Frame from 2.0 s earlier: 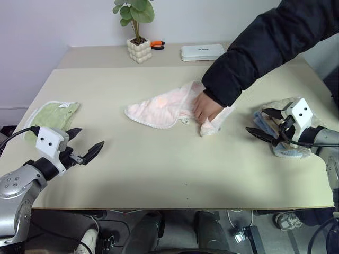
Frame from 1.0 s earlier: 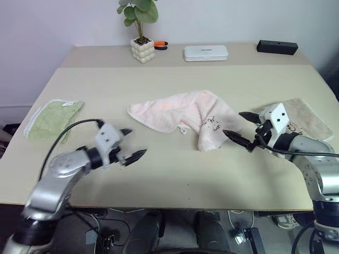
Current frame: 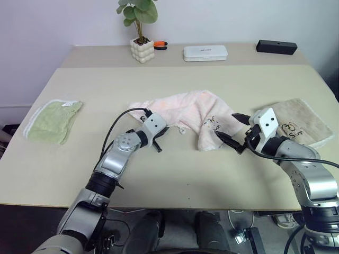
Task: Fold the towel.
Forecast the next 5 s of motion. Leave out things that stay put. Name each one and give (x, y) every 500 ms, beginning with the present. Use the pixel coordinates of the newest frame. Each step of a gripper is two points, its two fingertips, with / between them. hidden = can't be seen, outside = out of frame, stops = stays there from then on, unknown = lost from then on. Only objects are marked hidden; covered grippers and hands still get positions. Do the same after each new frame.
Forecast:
pink towel: (188, 115) (180, 120) (180, 121) (167, 75) (152, 55) (156, 134) (158, 139) stops
left gripper: (166, 125)/(169, 127) (131, 131)/(135, 133) (131, 131)/(134, 133) (91, 53)/(94, 54) (61, 24)/(65, 26) (81, 134)/(84, 136) (78, 131)/(82, 133) (84, 126)/(89, 129) (101, 127)/(109, 135) (138, 126)/(149, 143) (169, 140)/(180, 163)
right gripper: (231, 114)/(214, 131) (236, 107)/(218, 120) (229, 112)/(222, 114) (242, 46)/(239, 49) (239, 27)/(236, 31) (222, 128)/(219, 133) (225, 123)/(221, 128) (214, 112)/(212, 117) (218, 120)/(213, 129) (233, 136)/(220, 148) (212, 142)/(214, 148)

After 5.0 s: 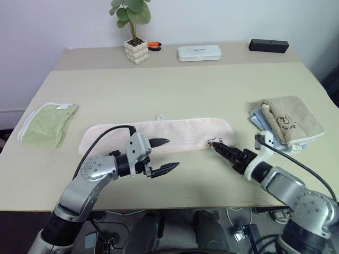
pink towel: (158, 137) (158, 137) (156, 137) (160, 136) (177, 136) (167, 138) (163, 138) stops
left gripper: (169, 140)/(180, 163) (167, 142)/(178, 164) (167, 142)/(178, 164) (168, 141)/(179, 163) (169, 142)/(179, 164) (170, 142)/(181, 164) (167, 142)/(178, 164) (156, 139)/(168, 159) (141, 143)/(155, 159) (126, 142)/(133, 152) (110, 141)/(111, 146)
right gripper: (212, 142)/(214, 148) (220, 139)/(222, 145) (221, 131)/(223, 136) (228, 126)/(229, 130) (241, 127)/(242, 131) (201, 132)/(195, 138) (192, 133)/(185, 143) (204, 122)/(201, 125) (189, 133)/(186, 138) (182, 128)/(178, 145) (174, 124)/(170, 153)

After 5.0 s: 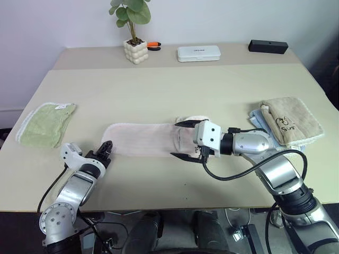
pink towel: (163, 138) (115, 130) (148, 134) (154, 138) (154, 138) (154, 138) (154, 138) (155, 138) (158, 138) (150, 123) (24, 95)
left gripper: (110, 141)/(111, 146) (61, 113)/(63, 116) (164, 130)/(166, 131) (168, 134)/(183, 148) (135, 114)/(141, 116) (125, 120)/(131, 122) (111, 131)/(120, 132) (130, 133)/(131, 138) (148, 138)/(147, 142) (139, 124)/(138, 128) (8, 96)/(11, 98)
right gripper: (174, 124)/(170, 153) (188, 127)/(181, 154) (191, 126)/(183, 152) (196, 128)/(188, 152) (174, 112)/(172, 116) (178, 116)/(171, 126) (183, 118)/(169, 139) (182, 122)/(170, 144) (180, 125)/(169, 150) stops

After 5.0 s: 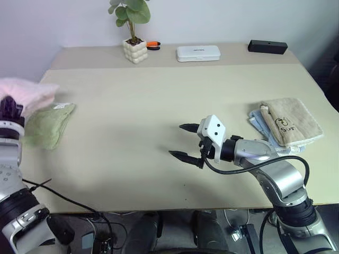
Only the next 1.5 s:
pink towel: (24, 95) (25, 120) (25, 124) (21, 128)
left gripper: (8, 96)/(11, 98) (1, 130)/(4, 139) outside (108, 122)/(130, 135)
right gripper: (179, 126)/(168, 151) (181, 129)/(172, 154) (208, 120)/(196, 141) (228, 116)/(213, 134)

